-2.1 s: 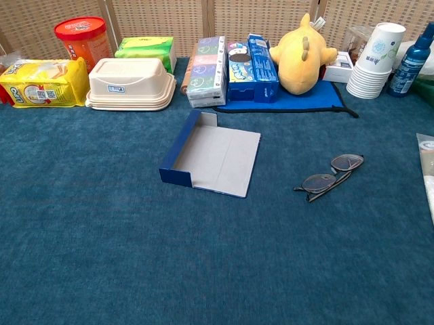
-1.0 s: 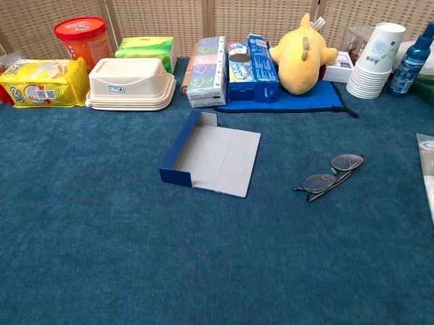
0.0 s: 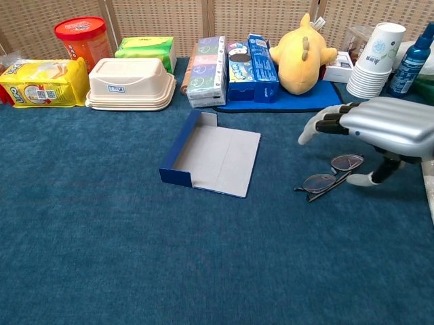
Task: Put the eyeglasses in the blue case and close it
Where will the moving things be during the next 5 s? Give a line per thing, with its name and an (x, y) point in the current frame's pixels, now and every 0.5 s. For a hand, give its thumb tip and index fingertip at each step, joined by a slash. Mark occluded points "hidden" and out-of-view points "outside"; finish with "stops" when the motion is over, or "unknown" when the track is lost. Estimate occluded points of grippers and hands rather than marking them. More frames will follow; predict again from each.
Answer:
dark-framed eyeglasses: (331, 176) (331, 176) (323, 172) (317, 162) (321, 166) (319, 168) (298, 155) (259, 137) (225, 144) (215, 146) (215, 143)
silver five-fingered robot hand: (348, 179)/(300, 142) (337, 179)/(292, 146) (326, 174)/(290, 150) (317, 159)/(293, 148) (321, 161)/(313, 163) (318, 163)/(313, 166) (298, 150)/(293, 153) (262, 131)/(258, 135) (228, 137)/(224, 142) (217, 141)/(210, 142) (217, 140)/(192, 124)

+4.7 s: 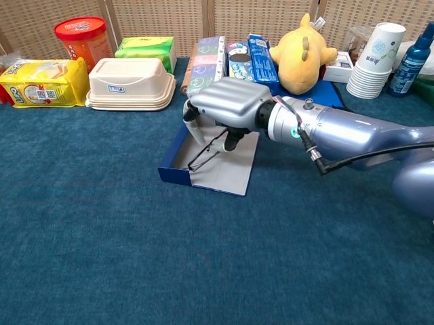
dark-framed eyeglasses: (210, 148) (218, 140) (225, 152) (229, 157) (229, 156) (229, 156) (229, 156) (229, 156) (237, 157) (264, 164) (294, 176)
blue eyeglasses case: (210, 154) (208, 151) (208, 151) (208, 151) (208, 151) (208, 151) (208, 151) (208, 151) (218, 152) (250, 155) (284, 164)
silver five-fingered robot hand: (211, 144)/(203, 144) (221, 137)/(184, 112) (230, 145)/(179, 107) (234, 143)/(175, 94) (226, 136)/(176, 85) (202, 157)/(164, 110) (175, 173)/(146, 131) (168, 177)/(144, 139) (171, 172)/(172, 144) (199, 159)/(211, 137) (237, 154)/(252, 135)

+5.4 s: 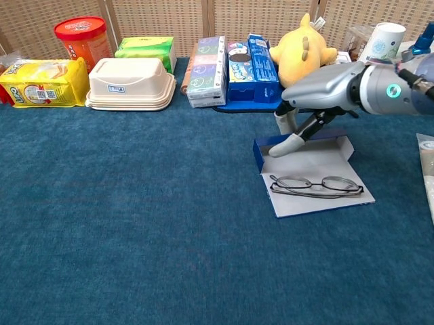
dark-framed eyeglasses: (317, 187) (317, 188) (317, 188) (317, 188) (314, 184) (308, 178) (304, 169) (301, 161) (298, 158) stops
silver five-fingered robot hand: (271, 154)/(285, 137) (267, 133)/(248, 78) (302, 166)/(272, 97) (312, 188)/(283, 116) (310, 191)/(282, 122) (306, 186)/(279, 121) (301, 175)/(275, 113) (296, 164)/(271, 105) (295, 161)/(269, 102) (294, 159)/(268, 103) (285, 150)/(269, 107)

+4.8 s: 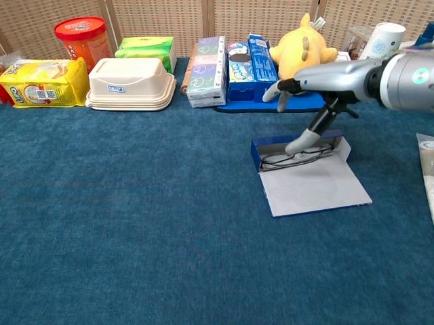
dark-framed eyeglasses: (298, 158) (298, 158) (302, 169) (311, 199) (314, 235) (319, 254) (322, 266) stops
blue eyeglasses case: (309, 174) (309, 174) (314, 186) (324, 224) (331, 266) (336, 283) (340, 293) (341, 296) stops
silver five-fingered robot hand: (287, 150)/(264, 100) (281, 149)/(276, 118) (292, 170)/(298, 148) (307, 200)/(307, 177) (313, 241)/(304, 209) (324, 263)/(309, 227) (331, 274)/(307, 225) (340, 258)/(287, 171) (398, 278)/(331, 166) (427, 311)/(382, 196) (433, 324)/(407, 225)

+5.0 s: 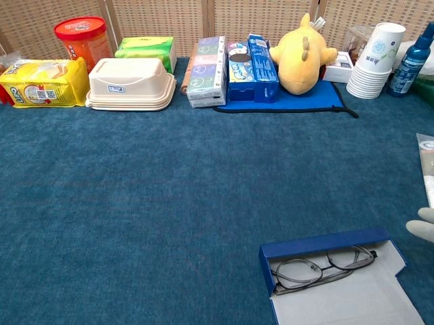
dark-framed eyeglasses: (323, 269) (323, 269) (323, 269) (323, 269) (315, 262) (314, 261) (313, 260) (306, 254) (294, 248) hidden hidden
blue eyeglasses case: (341, 297) (341, 297) (341, 297) (341, 297) (331, 291) (330, 286) (327, 272) (324, 271) (310, 258) (301, 248) (292, 241)
silver five-fingered robot hand: (433, 324)/(407, 225) (433, 324)/(411, 243) (433, 324)/(401, 259) (407, 324)/(362, 262) (383, 324)/(342, 241) (363, 324)/(321, 218) (362, 314)/(351, 287) (361, 313)/(360, 301) (338, 283)/(316, 255) (311, 258)/(277, 221) (292, 242)/(260, 207)

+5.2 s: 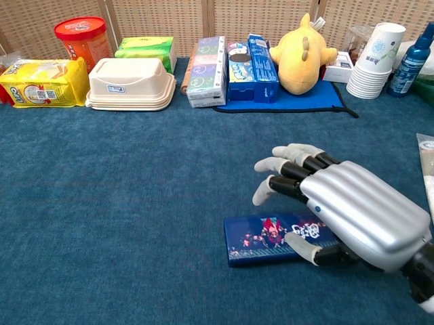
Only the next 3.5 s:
blue eyeglasses case: (288, 237) (287, 236) (287, 236) (285, 219) (285, 188) (296, 160) stops
silver five-fingered robot hand: (287, 236)/(256, 203) (291, 243)/(239, 170) (301, 260)/(240, 190) (291, 240)/(238, 187) (285, 205)/(246, 168) (295, 174)/(264, 143) (305, 154)/(269, 101) (409, 125)/(377, 65)

